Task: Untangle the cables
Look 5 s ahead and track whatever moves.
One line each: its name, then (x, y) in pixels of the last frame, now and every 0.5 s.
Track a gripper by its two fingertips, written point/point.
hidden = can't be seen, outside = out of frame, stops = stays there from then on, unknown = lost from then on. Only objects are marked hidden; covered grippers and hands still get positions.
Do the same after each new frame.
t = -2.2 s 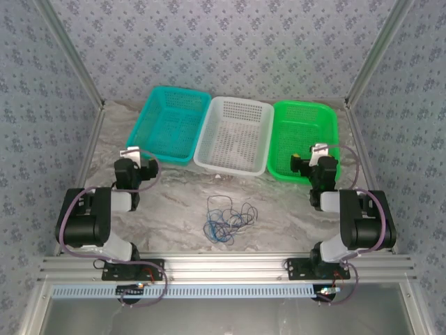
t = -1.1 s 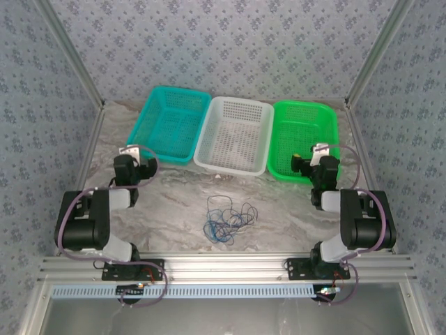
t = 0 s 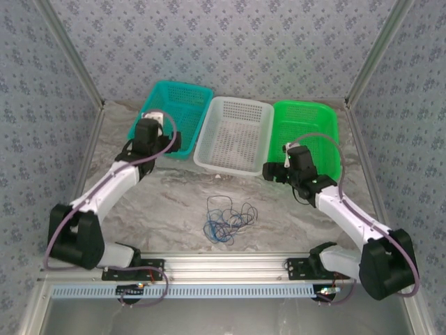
teal plastic basket: (171, 119) (171, 119) (169, 127) (168, 135) stops
black cable: (236, 217) (236, 217) (236, 217) (236, 217) (236, 217) (236, 214) (236, 207) (236, 203) (235, 202) (235, 200) (235, 196)
white cable: (238, 222) (238, 222) (238, 222) (238, 222) (238, 222) (238, 220) (240, 216) (241, 213) stops
blue cable: (222, 228) (222, 228) (222, 228) (222, 228) (222, 228) (223, 227) (223, 224) (224, 223) (225, 221) stops
robot's left gripper: (150, 135)/(175, 135) (168, 143)/(186, 145) (185, 155)/(201, 158) (181, 164)/(202, 168) (188, 174)/(209, 182) (193, 174)/(213, 182) (203, 172)/(221, 184) (229, 171)/(242, 186) (239, 177)/(242, 180) (234, 170)/(235, 171) (233, 165)/(235, 167)
robot's right gripper: (267, 167)/(289, 168) (260, 167)/(282, 168) (262, 165)/(284, 166) (262, 168)/(282, 166) (252, 214)/(269, 208) (251, 207)/(254, 206) (247, 186)/(248, 185) (243, 181)/(244, 181) (245, 177)/(246, 177) (252, 182)/(263, 178) (239, 186)/(256, 181)

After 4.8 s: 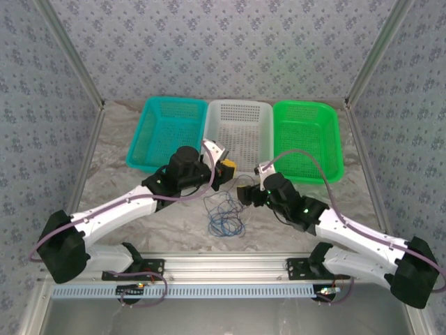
black cable: (235, 195) (236, 197) (236, 197) (236, 198) (236, 195) (236, 190) (238, 189) (240, 188) (242, 183) (242, 182) (249, 181)
black cable: (223, 211) (223, 211) (223, 211) (223, 211) (225, 209) (229, 206) (229, 206) (229, 206) (227, 206) (227, 204) (233, 199)
white cable: (239, 212) (239, 212) (239, 212) (239, 212) (240, 207) (241, 200) (241, 199) (242, 198) (243, 200) (243, 198) (247, 191)
blue cable: (226, 219) (226, 219) (226, 219) (226, 219) (230, 218) (234, 216) (234, 215) (234, 215) (234, 215) (233, 214) (236, 209)
robot's left gripper: (234, 165)/(236, 167) (220, 171)/(230, 178) (213, 170)/(228, 181) (209, 171)/(226, 182) (210, 171)/(228, 185) (225, 176)/(238, 191) (236, 177)/(237, 178) (241, 170)/(241, 170) (237, 159)/(237, 159) (225, 152)/(231, 159) (209, 161)/(228, 178)
robot's right gripper: (240, 187)/(259, 180) (248, 187)/(267, 184) (247, 192)/(263, 192) (250, 189)/(251, 188) (247, 176)/(248, 175) (245, 173)/(245, 173) (245, 172)/(247, 171) (244, 174)/(252, 173) (249, 180)/(255, 179) (253, 167)/(254, 166) (256, 143)/(256, 143)

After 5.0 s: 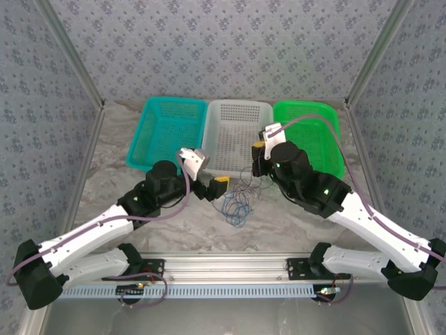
black cable: (249, 181) (251, 178) (251, 175) (254, 171) (266, 161) (295, 156) (331, 161) (364, 166) (306, 131) (269, 106) (256, 96)
robot's left gripper: (209, 160)/(228, 177) (217, 173)/(235, 189) (242, 168)/(256, 185) (249, 164)/(261, 172) (247, 178)/(257, 186) (244, 182)/(255, 189) (241, 185)/(252, 192) (241, 186)/(252, 193) (229, 166)/(249, 179) (194, 164)/(217, 173) (180, 170)/(204, 176)
robot's right gripper: (256, 145)/(256, 145) (249, 140)/(250, 140) (245, 142)/(246, 142) (241, 141)/(242, 140) (263, 118)/(264, 118) (301, 95)/(302, 94) (351, 88)/(352, 88) (387, 87)/(388, 87) (317, 57)/(318, 57) (264, 35)/(265, 35) (260, 26)/(260, 26)

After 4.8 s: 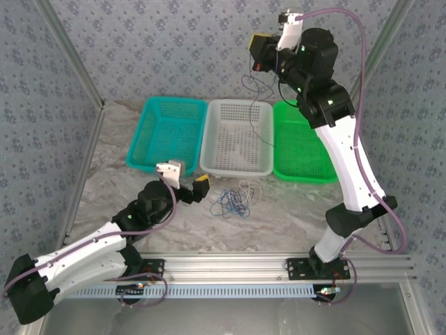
black cable: (258, 96) (254, 96) (250, 95) (247, 94) (246, 101) (245, 119) (245, 141) (244, 147) (237, 152) stops
robot's left gripper: (183, 168)/(206, 176) (179, 171)/(203, 177) (178, 172)/(202, 177) (176, 173)/(200, 178) (175, 174)/(199, 178) (173, 175)/(196, 179) (174, 178)/(198, 182) (180, 176)/(204, 180) (187, 172)/(211, 176) (202, 163)/(224, 169) (197, 174)/(219, 181)
robot's right gripper: (253, 37)/(254, 37) (278, 4)/(279, 4) (240, 42)/(240, 42) (248, 7)/(249, 7) (251, 7)/(252, 7) (232, 88)/(233, 88) (237, 118)/(252, 119) (248, 127)/(261, 122) (244, 138)/(258, 120) (250, 137)/(269, 124) (251, 167)/(267, 163)

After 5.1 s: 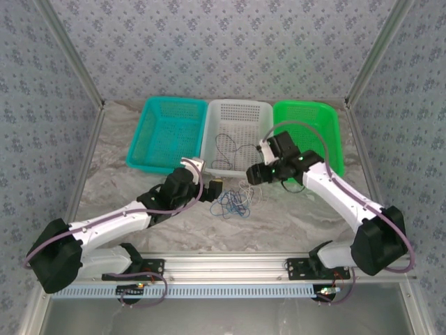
white cable: (249, 192) (247, 192) (245, 191) (243, 189) (241, 185) (241, 182) (241, 183) (237, 180) (230, 175) (208, 155) (186, 136)
robot's left gripper: (197, 174)/(219, 181) (197, 175)/(219, 182) (196, 174)/(219, 181) (206, 172)/(225, 184) (211, 178)/(226, 193) (219, 180)/(233, 190) (230, 176)/(235, 178) (225, 169)/(225, 169) (218, 158)/(218, 158) (216, 148)/(216, 148) (190, 121)/(190, 121)
robot's right gripper: (250, 177)/(265, 173) (239, 186)/(249, 185) (242, 183)/(243, 183) (244, 174)/(245, 174) (245, 174)/(245, 174) (244, 168)/(244, 168) (240, 171)/(241, 171) (238, 173)/(251, 176) (231, 196)/(249, 189) (222, 191)/(239, 184) (229, 192)/(241, 189)

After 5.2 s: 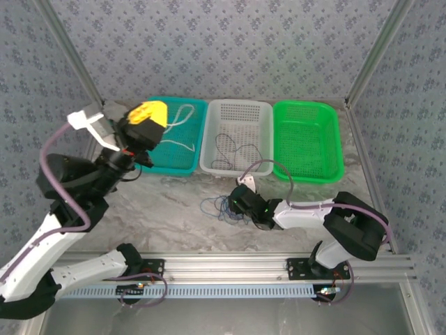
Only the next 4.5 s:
black cable: (231, 209) (231, 209) (231, 209) (231, 209) (231, 209) (231, 209) (232, 206) (236, 201) (242, 195) (240, 195)
white cable: (177, 128) (164, 132) (152, 136) (153, 142) (167, 152) (170, 158) stops
blue cable: (225, 209) (225, 209) (225, 209) (225, 209) (225, 209) (225, 209) (225, 209) (226, 208) (234, 209) (235, 211)
robot's left gripper: (164, 104)/(164, 104) (152, 96)/(152, 96) (143, 83)/(143, 83) (148, 109)/(148, 109) (148, 127)/(164, 121) (169, 146)/(192, 146) (168, 161)/(191, 162) (170, 161)/(193, 163) (207, 166)/(224, 181) (243, 176)/(251, 192)
robot's right gripper: (233, 197)/(245, 195) (232, 199)/(244, 196) (232, 199)/(244, 197) (232, 199)/(244, 197) (234, 198)/(247, 196) (242, 195)/(252, 194) (244, 204)/(244, 204) (249, 187)/(249, 187) (247, 175)/(248, 175) (244, 178)/(244, 178)

